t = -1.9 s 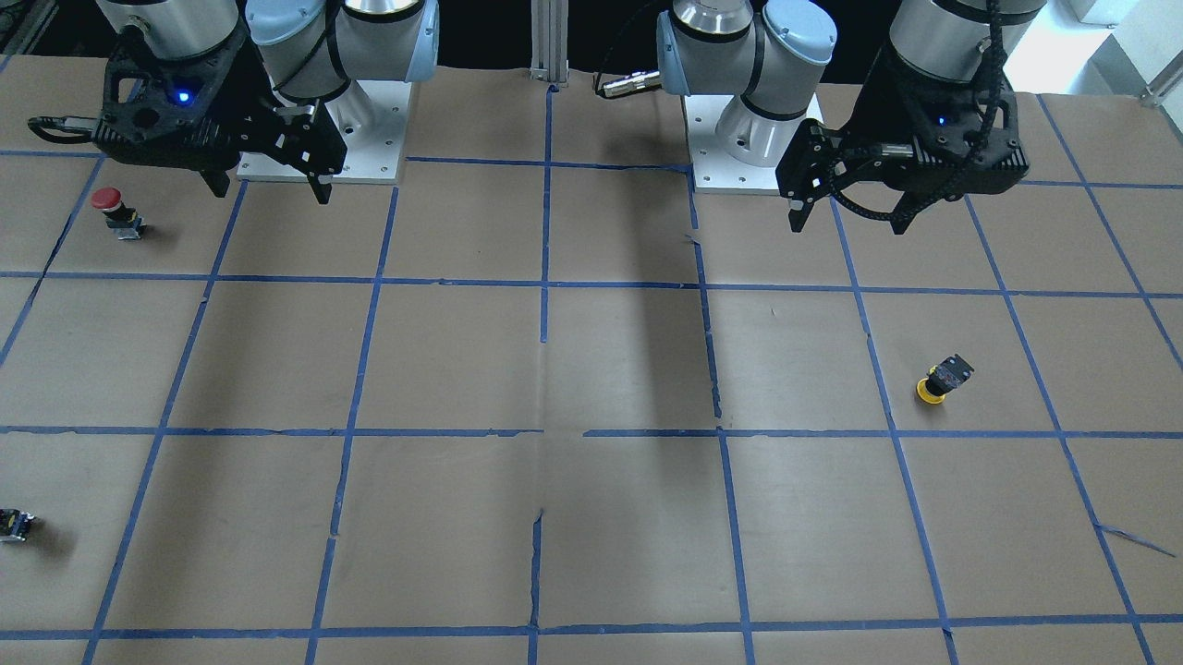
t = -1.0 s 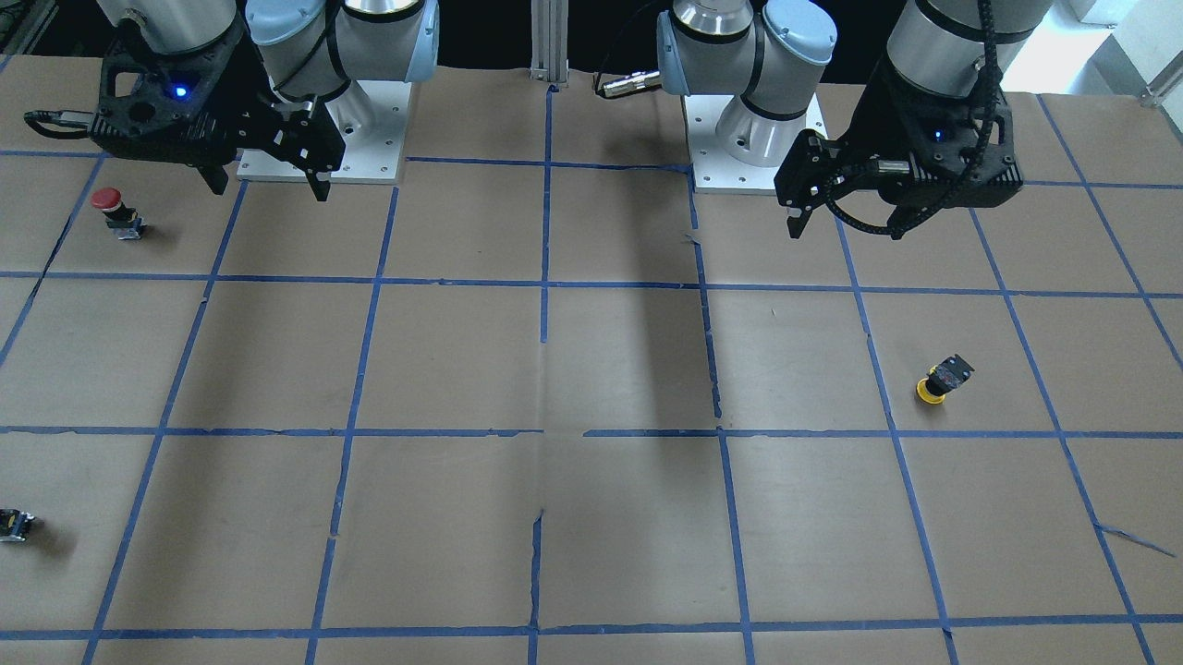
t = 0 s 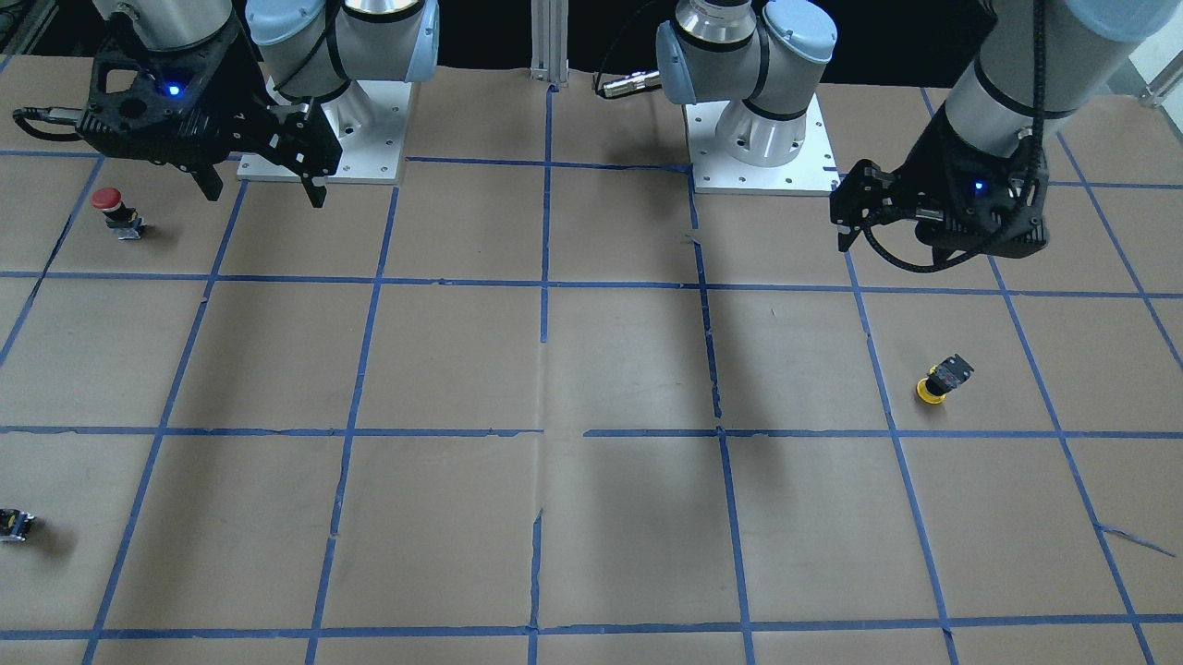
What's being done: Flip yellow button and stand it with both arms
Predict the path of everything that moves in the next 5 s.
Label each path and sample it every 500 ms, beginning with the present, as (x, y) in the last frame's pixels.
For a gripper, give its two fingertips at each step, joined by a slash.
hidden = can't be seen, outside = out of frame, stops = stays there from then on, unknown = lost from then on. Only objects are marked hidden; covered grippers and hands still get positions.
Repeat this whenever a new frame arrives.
robot's left gripper: (929, 257)/(843, 245) (976, 290)/(893, 272) (995, 312)/(918, 298) (1011, 338)/(939, 332) (993, 342)/(923, 334) (994, 353)/(923, 333) (999, 366)/(930, 334) (1004, 384)/(939, 348) (979, 384)/(924, 342) (972, 387)/(919, 345) (978, 395)/(922, 355)
robot's right gripper: (316, 200)/(222, 193) (314, 201)/(220, 194) (342, 200)/(256, 191) (348, 208)/(260, 207) (349, 216)/(260, 216) (333, 231)/(243, 228) (333, 238)/(245, 233) (341, 232)/(253, 229) (342, 227)/(254, 224) stops

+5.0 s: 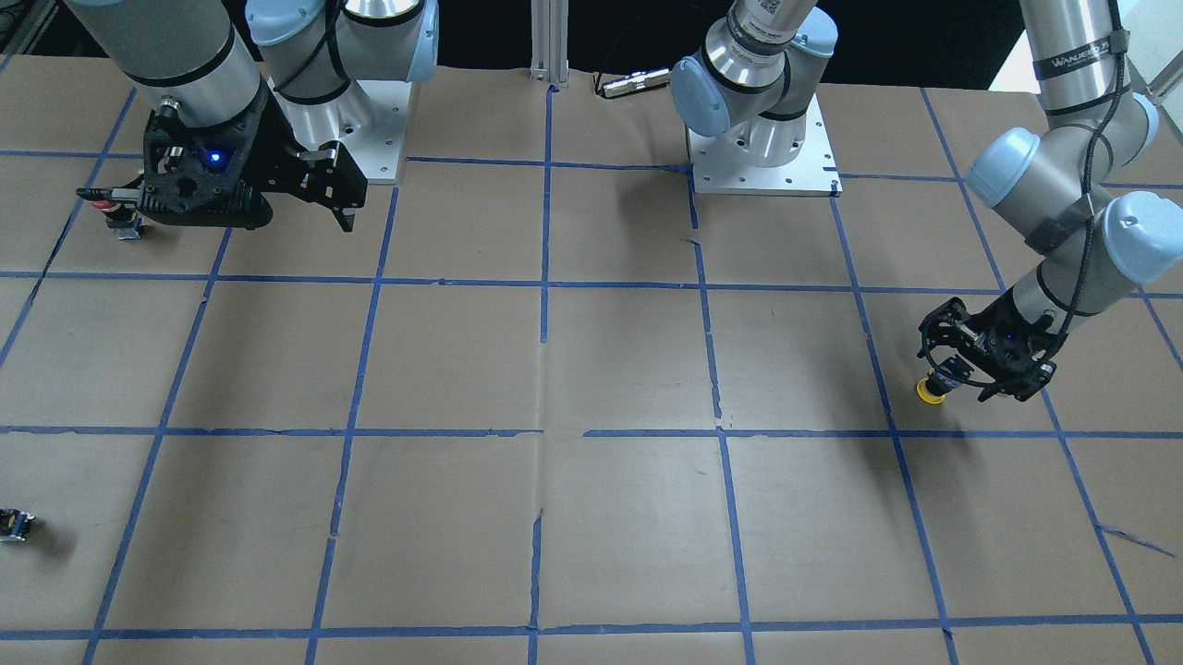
yellow push button: (945, 381) (945, 381) (945, 381) (945, 381) (919, 368) (856, 337) (793, 306) (693, 245) (571, 167) (492, 121) (479, 124)
robot's left gripper: (977, 395)/(922, 355) (975, 397)/(923, 357) (976, 393)/(929, 358) (973, 391)/(931, 360) (966, 383)/(942, 365) (942, 358)/(919, 339) (842, 313)/(822, 290) (701, 265)/(687, 234) (565, 172)/(557, 130) (504, 131)/(502, 85) (498, 147)/(498, 101)
robot's right gripper: (346, 222)/(259, 220) (346, 222)/(260, 220) (344, 221)/(257, 218) (344, 223)/(257, 220) (345, 221)/(258, 218) (342, 220)/(255, 217) (330, 225)/(247, 222) (308, 236)/(237, 233) (308, 221)/(285, 206) (336, 193)/(344, 146) (364, 164)/(378, 107)

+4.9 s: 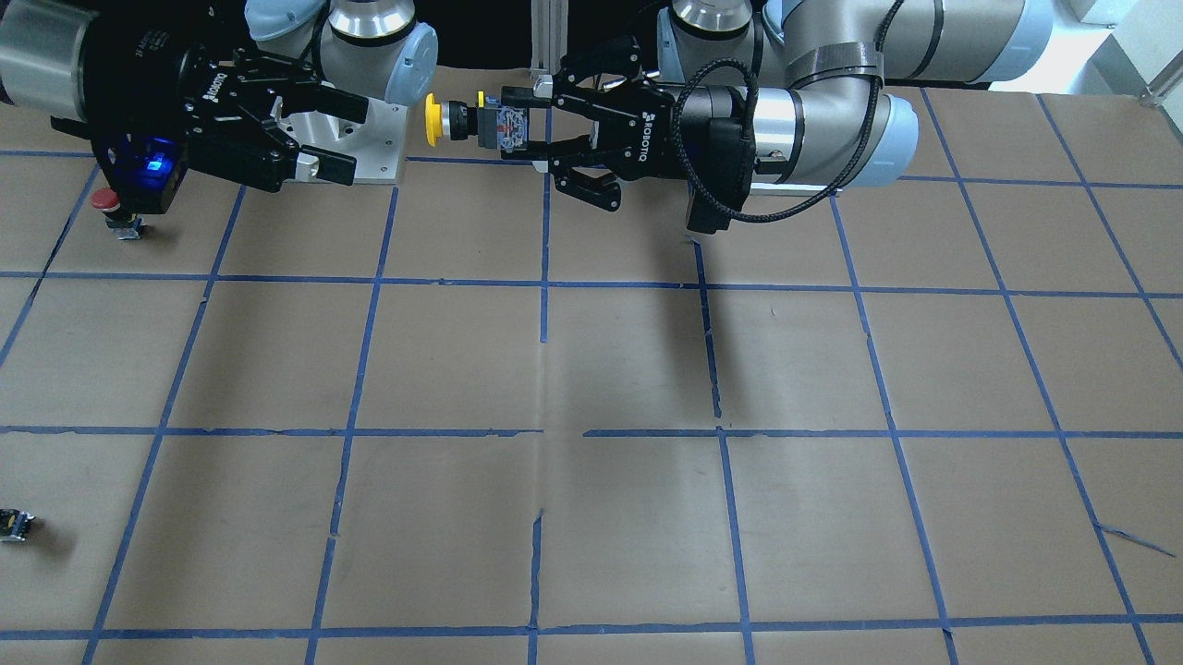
yellow push button: (479, 124) (478, 124) (478, 124) (477, 124) (477, 122) (477, 120) (477, 118) (477, 115) (479, 113) (462, 120) (408, 145)
robot's left gripper: (498, 144)/(499, 99) (497, 150)/(498, 104) (497, 151)/(498, 105) (497, 146)/(497, 100) (497, 145)/(497, 99) (497, 142)/(497, 96) (497, 143)/(497, 96) (497, 143)/(497, 96) (498, 150)/(499, 94) (513, 175)/(516, 71) (558, 241)/(546, 154)
robot's right gripper: (356, 169)/(367, 113) (393, 156)/(406, 98) (408, 155)/(418, 92) (439, 151)/(441, 87) (442, 143)/(441, 84) (445, 129)/(444, 81) (447, 126)/(447, 82) (452, 115)/(452, 86) (451, 113)/(451, 85) (445, 117)/(445, 88) (380, 146)/(378, 121)

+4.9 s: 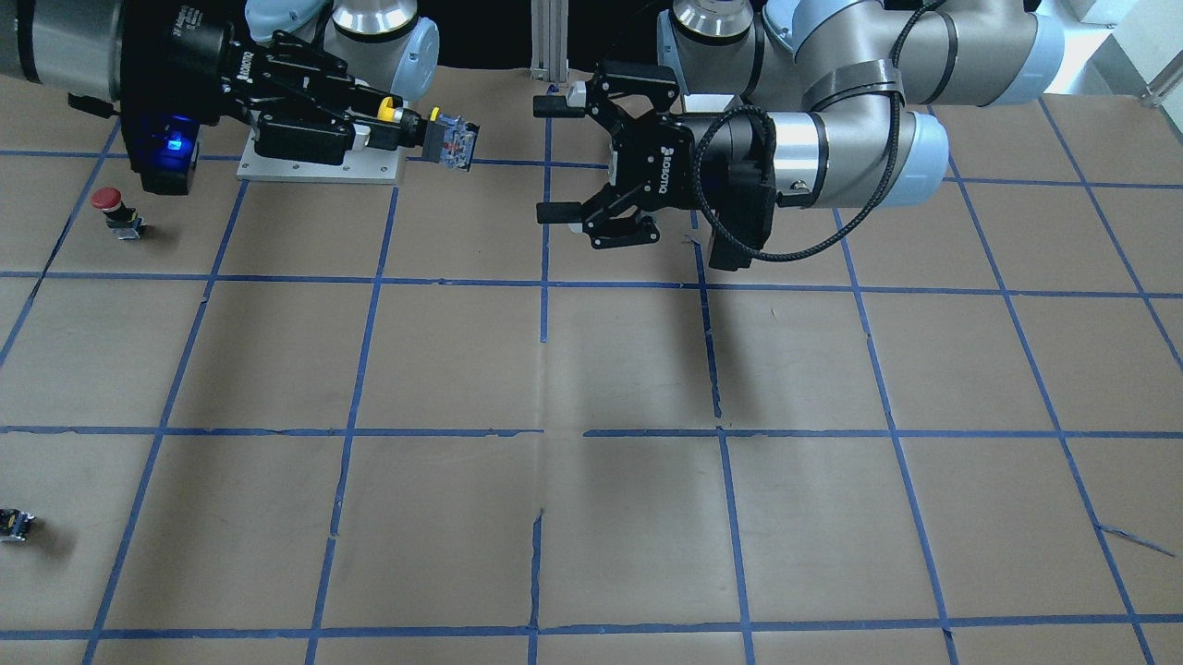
yellow push button: (431, 133) (354, 172) (256, 211) (116, 250) (31, 298) hidden hidden hidden hidden (28, 369) (41, 368)
robot's left gripper: (532, 205)/(530, 108) (653, 324)/(613, 269) (791, 359)/(722, 343) (864, 297)/(776, 290) (873, 245)/(782, 242) (856, 245)/(766, 243) (847, 250)/(759, 248) stops
robot's right gripper: (406, 134)/(404, 108) (330, 171)/(325, 149) (248, 211)/(232, 195) (108, 240)/(78, 236) (14, 280)/outside outside outside outside (2, 349)/outside (32, 353)/(9, 381) (53, 349)/(33, 375)

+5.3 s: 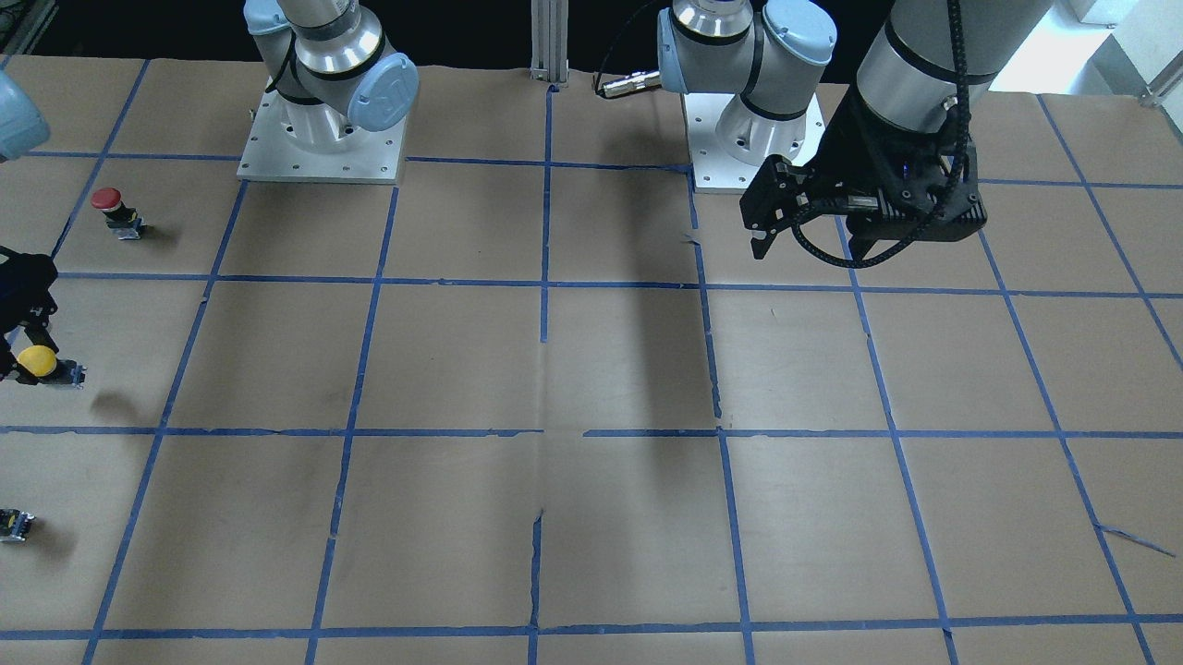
robot's right gripper: (55, 351)/(35, 377) (52, 350)/(32, 376) (60, 350)/(41, 375) (65, 348)/(46, 374) (69, 339)/(40, 379) (73, 328)/(32, 383) (69, 328)/(15, 383) (55, 308)/outside (66, 309)/outside (143, 310)/(62, 295) (265, 227)/(182, 207)

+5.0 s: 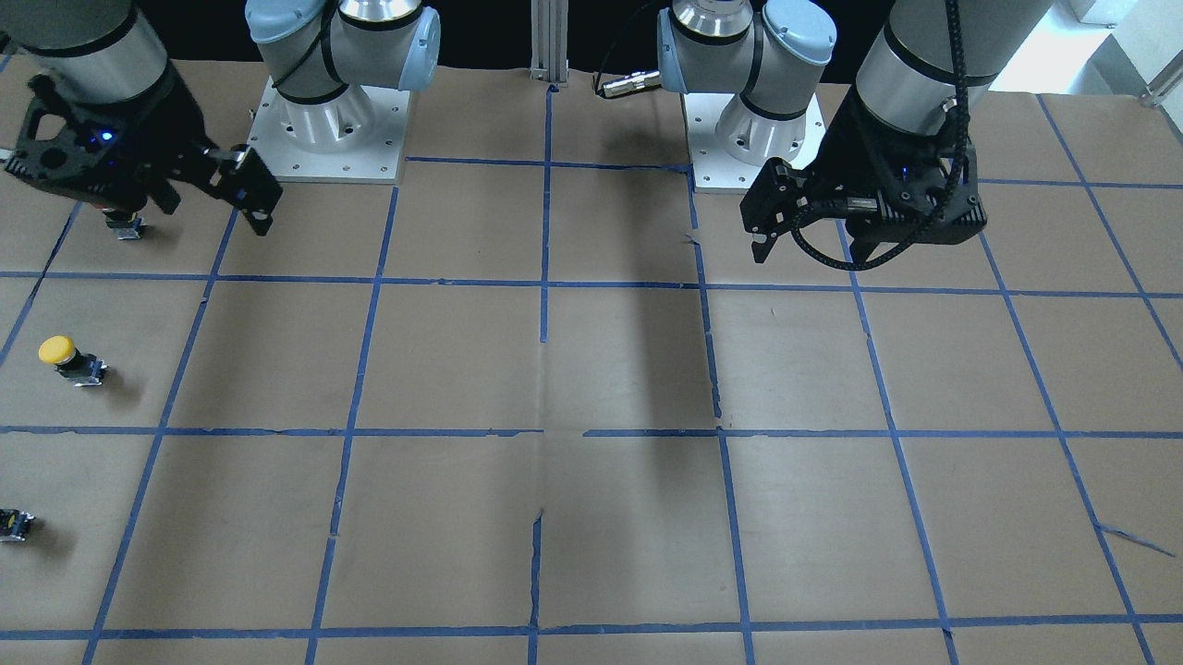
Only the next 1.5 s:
robot's right gripper: (262, 229)/(179, 209) (326, 192)/(243, 175) stops

